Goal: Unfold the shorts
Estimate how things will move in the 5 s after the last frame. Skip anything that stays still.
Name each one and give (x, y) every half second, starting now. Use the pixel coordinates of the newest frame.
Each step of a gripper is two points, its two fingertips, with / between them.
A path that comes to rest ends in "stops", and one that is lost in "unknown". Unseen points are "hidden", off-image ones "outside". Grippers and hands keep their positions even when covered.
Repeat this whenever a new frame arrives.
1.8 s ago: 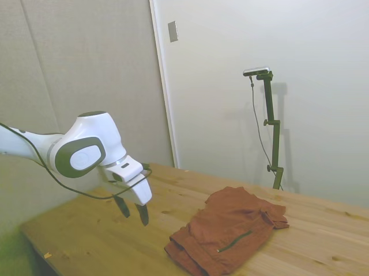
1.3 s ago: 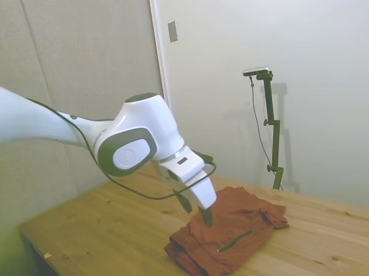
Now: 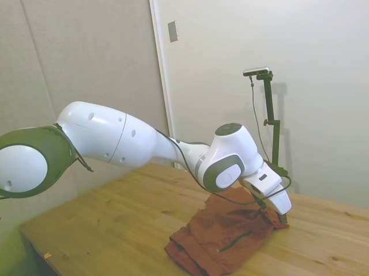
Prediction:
rust-orange shorts: (225, 230) (225, 230) (225, 230) (225, 229) (225, 228) (225, 226) (224, 218) (222, 215) stops
gripper: (283, 220)/(265, 206) (277, 221)/(260, 208) (272, 220)/(260, 211) (267, 221)/(261, 216) (266, 213)/(266, 213) (244, 179)/(244, 179) (205, 163)/(205, 163) (193, 155)/(193, 155) (183, 161)/(183, 161) (179, 173)/(179, 173) (180, 174)/(178, 174)

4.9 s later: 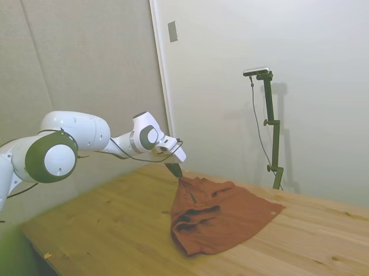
gripper: (180, 175)/(178, 174) (183, 174)/(177, 174) (182, 176)/(169, 176) (193, 179)/(175, 179) (216, 189)/(195, 184) (226, 201)/(205, 195) (228, 206)/(207, 200) (221, 207)/(201, 201) (215, 208)/(198, 202) (210, 208)/(202, 205) (191, 194)/(191, 194)

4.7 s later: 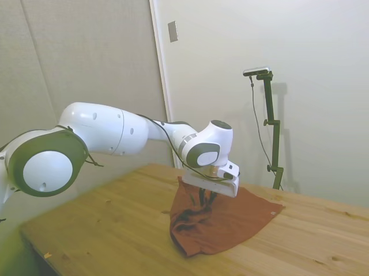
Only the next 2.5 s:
rust-orange shorts: (221, 214) (215, 214) (208, 213) (207, 213) stops
gripper: (207, 205)/(203, 204) (169, 189)/(169, 189) (142, 207)/(142, 207) (142, 208)/(142, 208) (143, 208)/(137, 209) (143, 197)/(129, 200)

